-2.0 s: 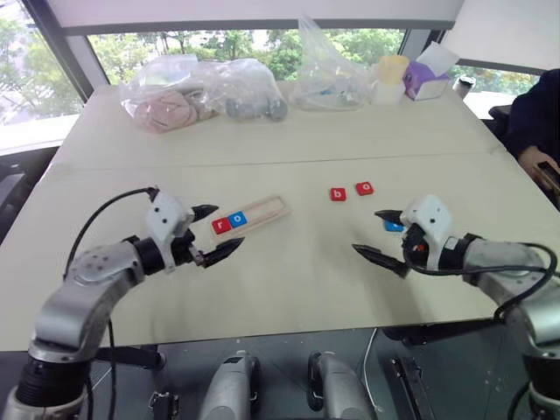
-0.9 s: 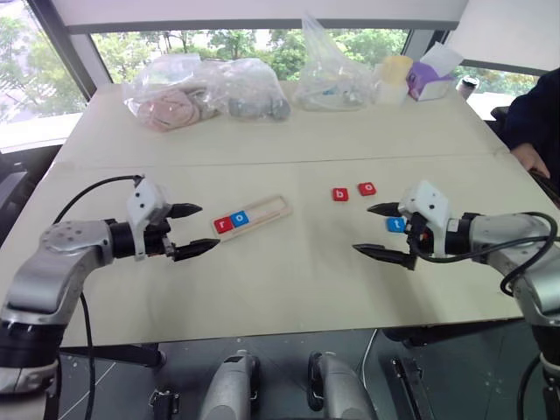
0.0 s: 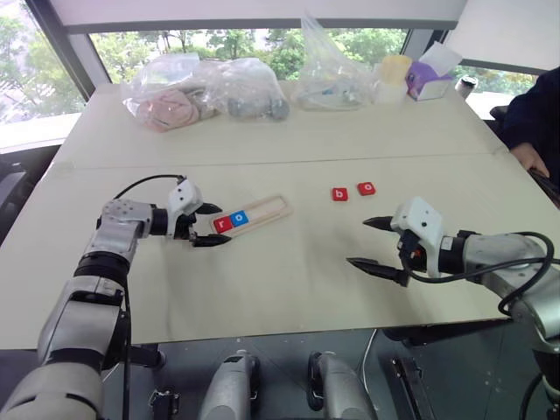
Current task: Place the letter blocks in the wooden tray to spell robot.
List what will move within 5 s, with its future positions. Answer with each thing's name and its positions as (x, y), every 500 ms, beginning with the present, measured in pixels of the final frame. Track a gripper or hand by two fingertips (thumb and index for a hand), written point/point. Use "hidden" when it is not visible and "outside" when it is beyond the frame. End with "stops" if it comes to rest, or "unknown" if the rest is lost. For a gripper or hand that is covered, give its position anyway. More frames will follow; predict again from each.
wooden tray: (251, 218) (260, 225) (273, 235) (292, 248) (308, 253) (315, 252) stops
red letter r block: (223, 225) (231, 229) (242, 237) (259, 248) (277, 249) (284, 250) (287, 250) (287, 251) (285, 250) (284, 247) (280, 247)
blue letter o block: (239, 219) (247, 224) (259, 234) (277, 246) (295, 249) (302, 249) (304, 249) (304, 250) (303, 250) (301, 247) (298, 247)
left gripper: (222, 210)/(232, 238) (232, 216)/(240, 245) (243, 225)/(249, 254) (262, 235)/(265, 265) (280, 237)/(282, 268) (287, 237)/(289, 268) (289, 238)/(293, 269) (290, 239)/(294, 274) (287, 235)/(292, 269) (296, 216)/(301, 254) (263, 186)/(279, 224)
right gripper: (362, 222)/(346, 259) (363, 221)/(346, 257) (363, 219)/(346, 256) (364, 217)/(347, 255) (367, 219)/(349, 256) (367, 220)/(349, 256) (365, 221)/(346, 258) (364, 221)/(346, 258) (362, 220)/(344, 257) (357, 209)/(338, 246) (337, 187)/(319, 205)
human hand: (549, 173)/(536, 174) (552, 175)/(539, 176) (553, 177)/(541, 177) (557, 180)/(544, 180) (558, 182)/(546, 181) (558, 182)/(546, 181) (558, 182)/(546, 181) (557, 182)/(545, 181) (556, 180)/(543, 180) (553, 179)/(540, 179) (549, 176)/(536, 175)

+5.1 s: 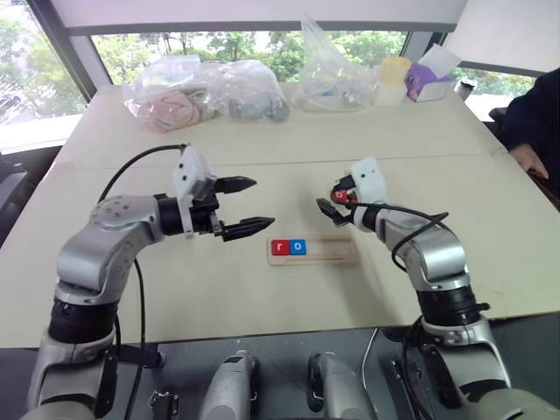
red letter b block: (339, 195) (335, 194) (330, 193) (351, 215) (377, 241) (385, 246) (388, 245) (391, 246) (393, 249) (371, 246) (322, 241)
left gripper: (257, 182)/(276, 220) (248, 187)/(269, 224) (244, 188)/(266, 226) (250, 194)/(271, 231) (257, 198)/(276, 235) (258, 199)/(277, 236) (258, 199)/(277, 236) (257, 199)/(275, 238) (254, 201)/(273, 240) stops
right gripper: (334, 184)/(317, 199) (336, 186)/(315, 197) (339, 189)/(312, 195) (359, 212)/(341, 217) (386, 239)/(369, 245) (391, 238)/(372, 251) (390, 235)/(378, 259) (389, 235)/(387, 268) (389, 237)/(388, 264) (371, 237)/(370, 255) (322, 233)/(321, 251)
human hand: (549, 176)/(536, 175) (542, 173)/(525, 171) (534, 169)/(514, 165) (536, 169)/(515, 166) (538, 169)/(518, 166) (540, 169)/(519, 166) (541, 169)/(520, 167) (545, 171)/(523, 169) stops

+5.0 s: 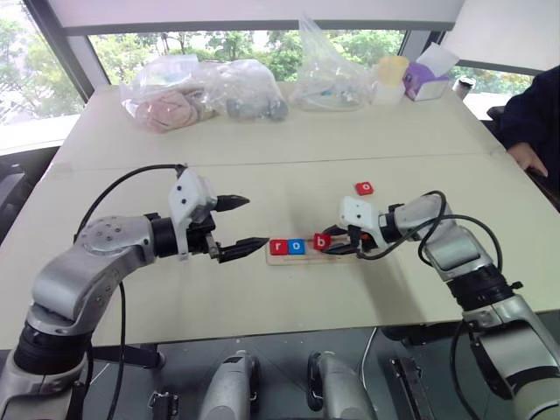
red letter b block: (322, 241) (316, 243) (316, 240) (317, 243) (316, 245) (315, 246) stops
red letter o block: (364, 188) (366, 189) (366, 189) (366, 189) (366, 189) (365, 188) (364, 188) (368, 191) (377, 199) (389, 222) (389, 242)
right gripper: (322, 233)/(321, 251) (317, 234)/(315, 253) (316, 231)/(315, 250) (317, 233)/(316, 253) (314, 229)/(315, 258) (333, 201)/(326, 228) (362, 172)/(346, 188) (366, 180)/(354, 196) (383, 194)/(367, 202) (398, 214)/(380, 224) (396, 223)/(375, 245)

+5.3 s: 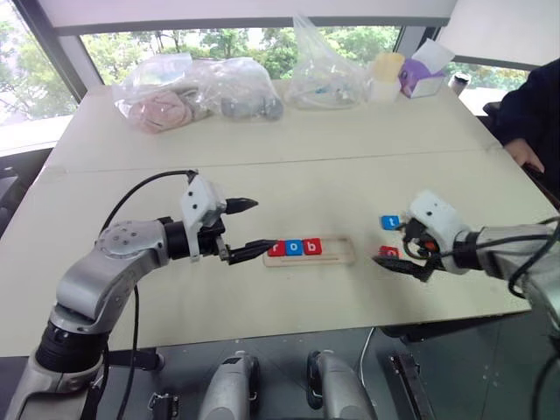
red letter o block: (388, 254) (391, 255) (393, 256) (366, 243) (341, 244) (335, 244) (334, 246) (334, 246) (331, 246) stops
left gripper: (259, 203)/(278, 241) (257, 202)/(277, 239) (255, 201)/(275, 239) (257, 199)/(276, 238) (252, 208)/(271, 248) stops
right gripper: (396, 228)/(372, 257) (386, 235)/(383, 271) (389, 242)/(389, 268) (363, 234)/(363, 254) (336, 233)/(338, 253) (330, 234)/(332, 254) (324, 228)/(329, 264) (353, 205)/(350, 240) (346, 209)/(343, 244) (338, 213)/(336, 248) (368, 188)/(354, 218)

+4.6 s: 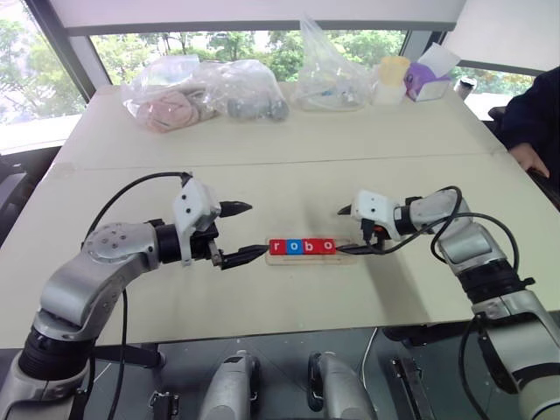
blue letter t block: hidden (396, 225) (395, 224) (393, 223) (389, 247) (387, 253) (390, 252) (391, 254) (390, 253) stops
right gripper: (337, 213)/(335, 249) (375, 181)/(359, 211) (404, 206)/(371, 213) (405, 215)/(375, 222) (399, 244)/(379, 249) (396, 250)/(377, 254) (386, 239)/(368, 259) (403, 235)/(392, 267) (396, 237)/(397, 272) (389, 234)/(390, 270) (383, 242)/(383, 262)

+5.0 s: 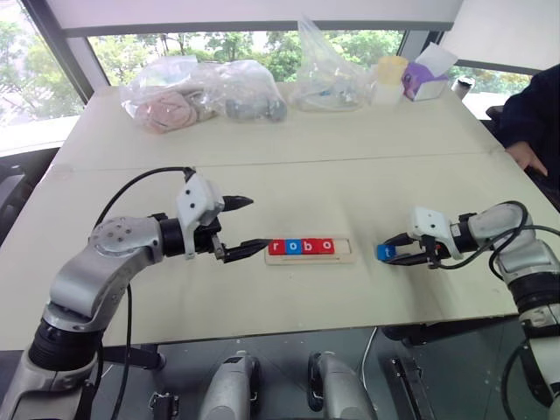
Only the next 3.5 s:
blue letter t block: (386, 252) (352, 246) (345, 246) (344, 244) (342, 244) (343, 244) (342, 247) (342, 250)
right gripper: (383, 242)/(383, 262) (350, 236)/(350, 256) (341, 233)/(343, 256) (338, 226)/(341, 256) (336, 199)/(333, 236) (347, 196)/(341, 231) (345, 200)/(340, 235) (341, 203)/(337, 239)

